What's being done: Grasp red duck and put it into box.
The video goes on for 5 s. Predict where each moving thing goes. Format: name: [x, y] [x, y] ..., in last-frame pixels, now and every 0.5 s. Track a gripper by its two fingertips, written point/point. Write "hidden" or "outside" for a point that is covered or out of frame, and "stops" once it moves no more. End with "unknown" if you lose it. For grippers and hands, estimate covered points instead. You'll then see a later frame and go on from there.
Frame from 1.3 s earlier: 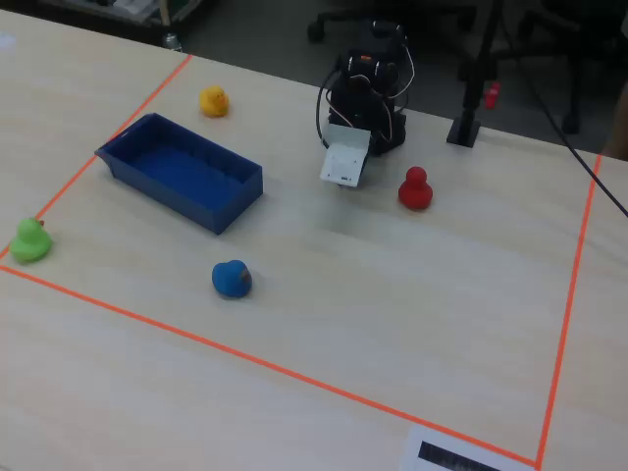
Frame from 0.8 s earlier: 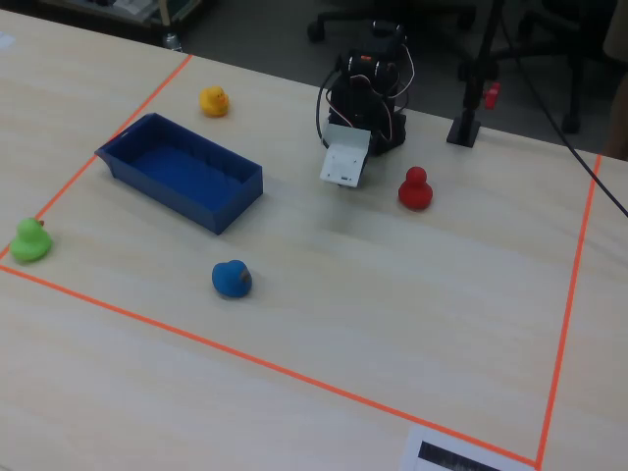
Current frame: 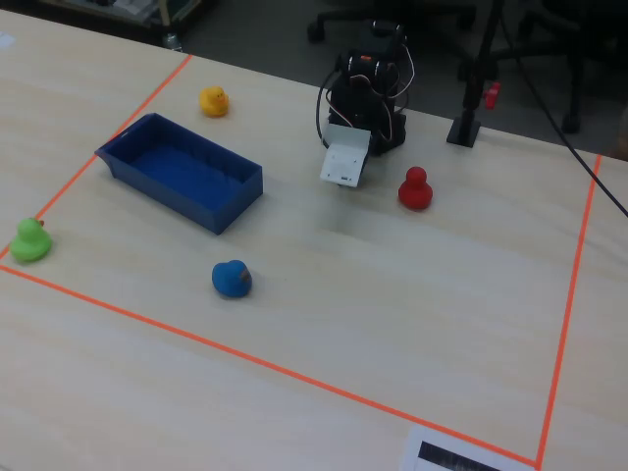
red duck: [415, 190] [415, 190] [415, 190] [415, 190] [415, 190] [415, 190] [414, 191] [412, 191] [413, 192] [407, 192] [383, 186]
gripper: [343, 188]/[343, 188] [343, 188]/[343, 188] [343, 188]/[343, 188] [353, 190]/[353, 190] [351, 198]/[357, 198] [407, 179]/[428, 178] [391, 170]/[414, 172] [391, 173]/[415, 175] [398, 184]/[422, 186] [396, 185]/[410, 187] [384, 181]/[390, 181]

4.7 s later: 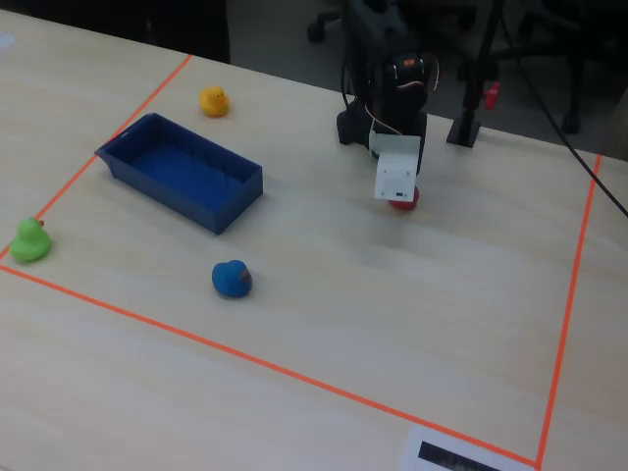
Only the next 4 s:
red duck: [403, 191] [370, 183] [193, 143] [167, 143] [162, 171] [173, 167] stops
gripper: [393, 186]/[400, 186] [366, 181]/[372, 182] [200, 141]/[203, 145] [173, 139]/[173, 143] [158, 146]/[160, 158] [155, 135]/[154, 143] [285, 118]/[285, 118] [339, 184]/[339, 184] [342, 187]/[342, 187]

